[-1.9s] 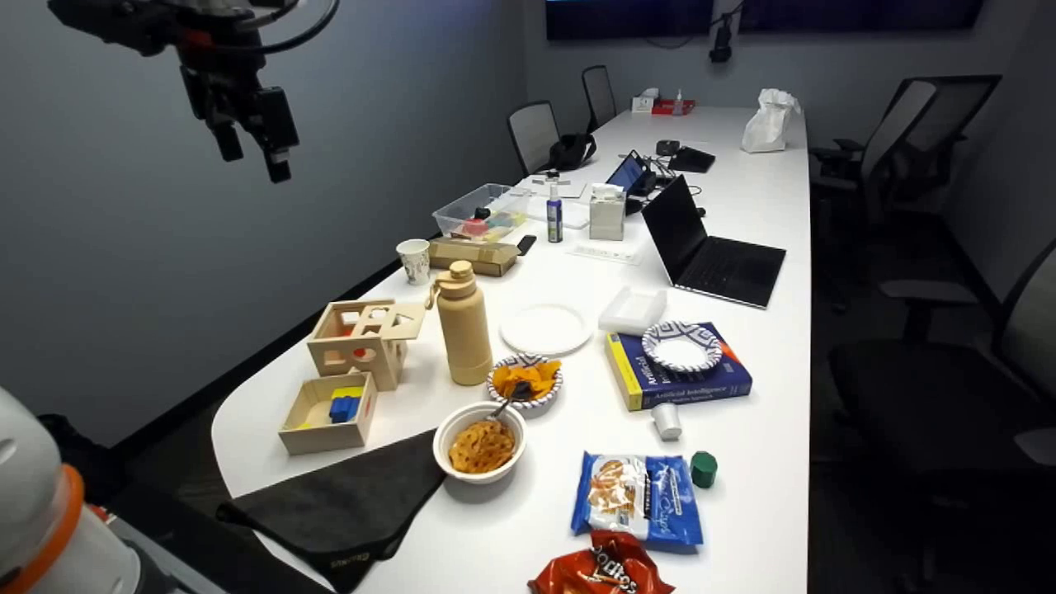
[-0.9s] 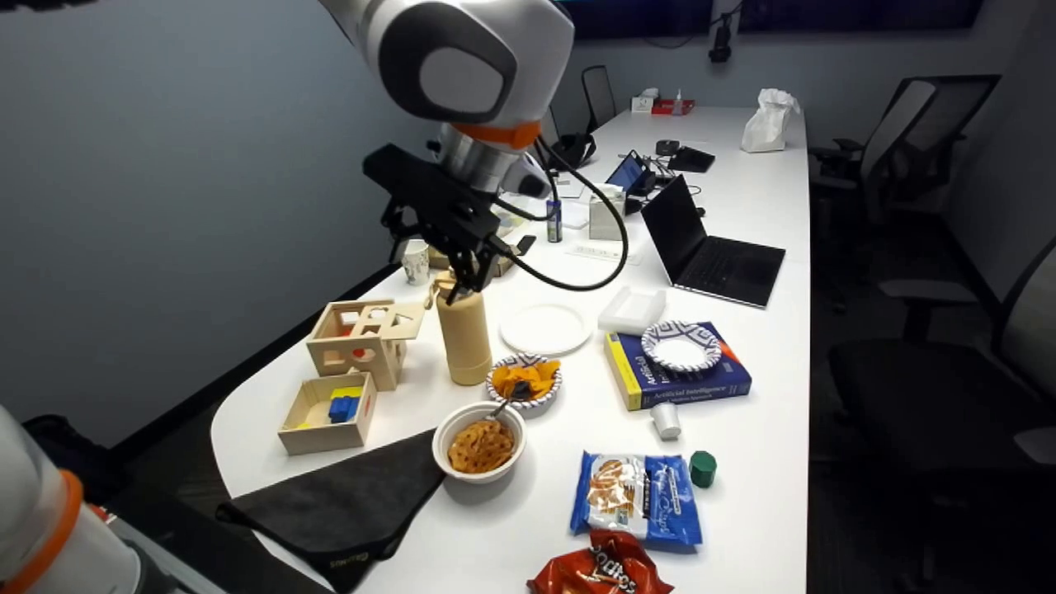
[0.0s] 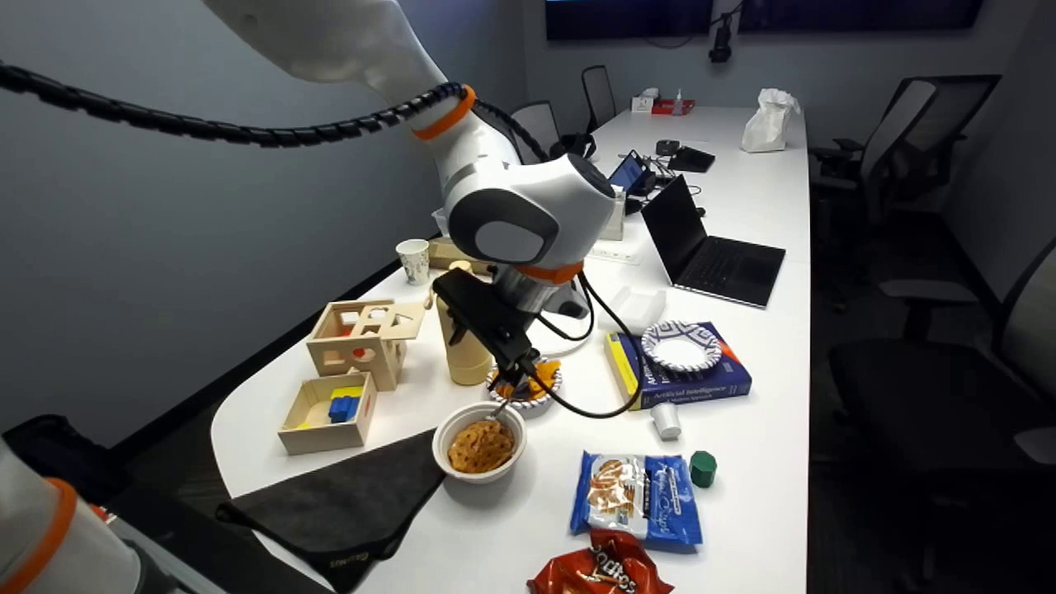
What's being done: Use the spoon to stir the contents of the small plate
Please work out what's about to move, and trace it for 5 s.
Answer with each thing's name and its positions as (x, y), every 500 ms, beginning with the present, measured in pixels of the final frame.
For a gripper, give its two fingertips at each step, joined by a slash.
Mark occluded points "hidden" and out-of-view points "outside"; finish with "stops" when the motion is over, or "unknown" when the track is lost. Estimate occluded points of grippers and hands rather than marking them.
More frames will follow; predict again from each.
metal spoon with black handle: (505, 404) (505, 404) (505, 404) (505, 404) (505, 404) (505, 405) (500, 408) (500, 405) (496, 391) (484, 377) (493, 368)
gripper: (492, 387)/(455, 347) (502, 412)/(472, 367) (499, 426)/(475, 379) (492, 433)/(473, 384) (486, 440)/(470, 390) (479, 430)/(471, 401) (473, 416)/(473, 414) (475, 414)/(474, 412) (467, 400)/(467, 398) (453, 385)/(453, 383) (464, 376)/(463, 375)

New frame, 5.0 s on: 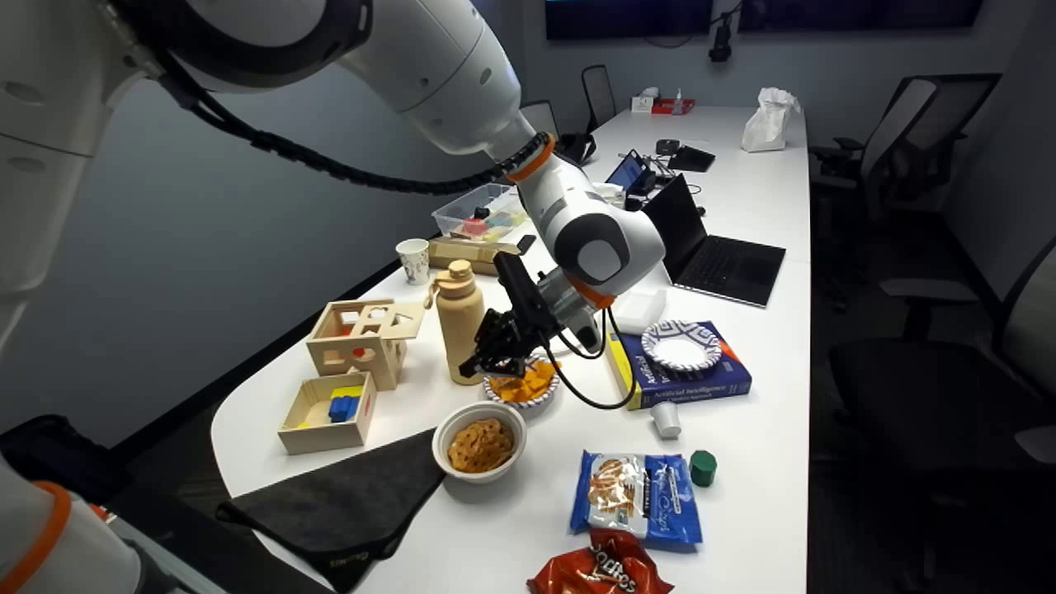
small patterned plate of chips: (520, 383) (522, 383) (531, 383) (533, 391) (524, 395) (533, 391) stops
gripper: (464, 376)/(463, 375) (465, 372)/(464, 371) (484, 371)/(483, 370) (469, 376)/(468, 374) (447, 369)/(446, 368) (459, 366)/(458, 365) (478, 369)/(477, 368) (479, 379)/(478, 378) (462, 374)/(461, 373) (467, 363)/(466, 361) (479, 362)/(478, 361)

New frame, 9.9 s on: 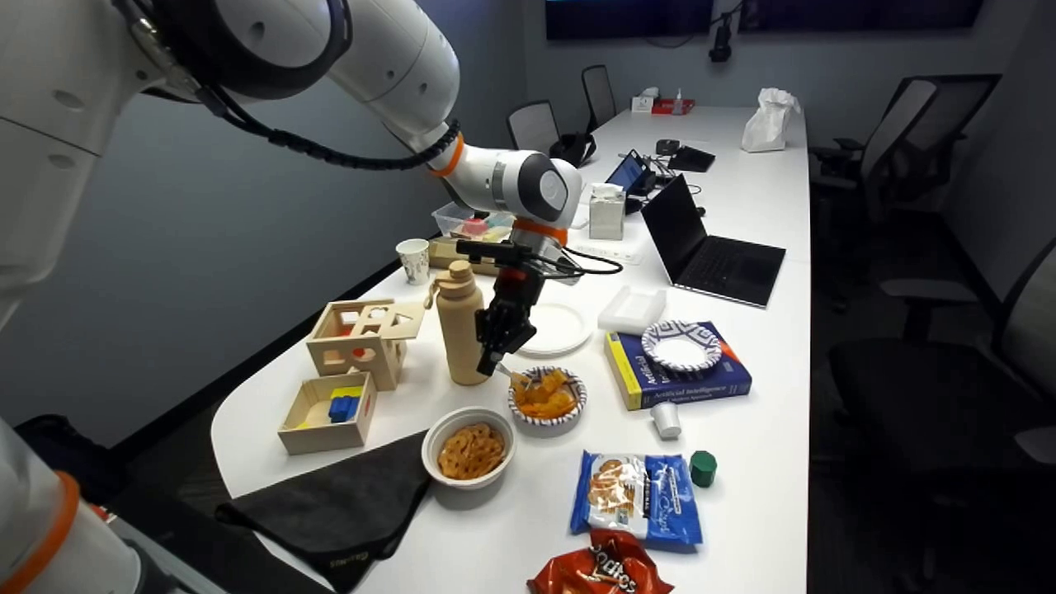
metal spoon with black handle: (510, 375) (496, 374) (488, 366) (490, 368) (491, 370) (490, 371) (483, 368) (496, 367) (505, 371) stops
small patterned plate of chips: (546, 396) (522, 392) stops
gripper: (486, 375)/(485, 374) (473, 372)/(471, 371) (467, 363)/(466, 362) (478, 361)/(476, 360) (486, 368)/(485, 367) (465, 368)/(464, 367) (459, 364)/(457, 363) (474, 362)/(472, 361) (484, 369)/(483, 368) (468, 369)/(466, 368) (467, 371)/(466, 370)

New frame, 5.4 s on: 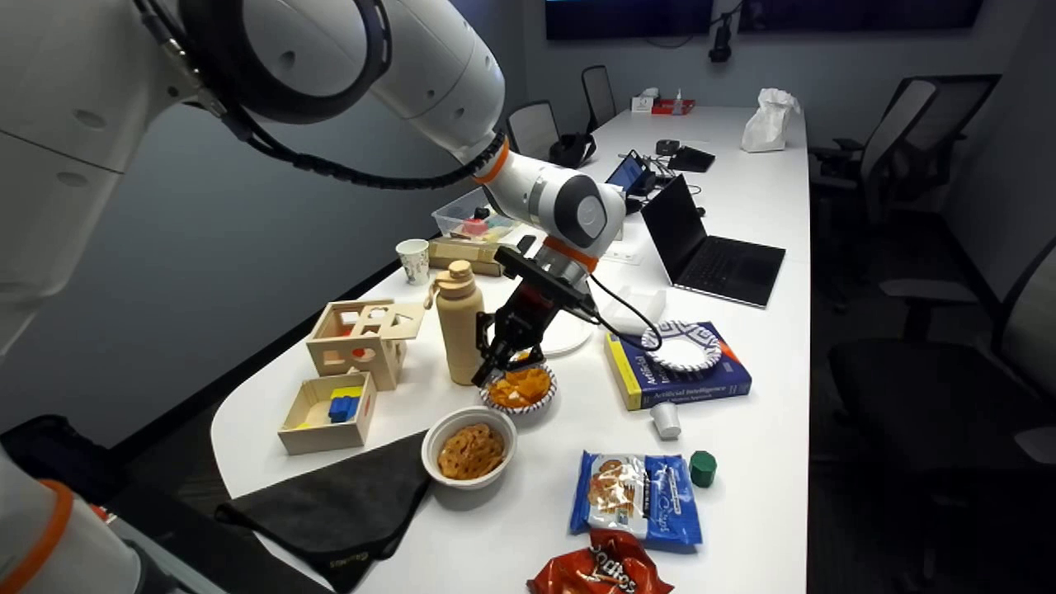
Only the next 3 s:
metal spoon with black handle: (505, 380) (509, 382) (511, 384) (506, 389) (498, 395) (489, 401) (483, 404)
gripper: (479, 387)/(478, 386) (488, 393)/(486, 392) (491, 395)/(490, 394) (483, 403)/(481, 402) (465, 412)/(464, 410) (453, 415)/(452, 413) (456, 428)/(444, 406)

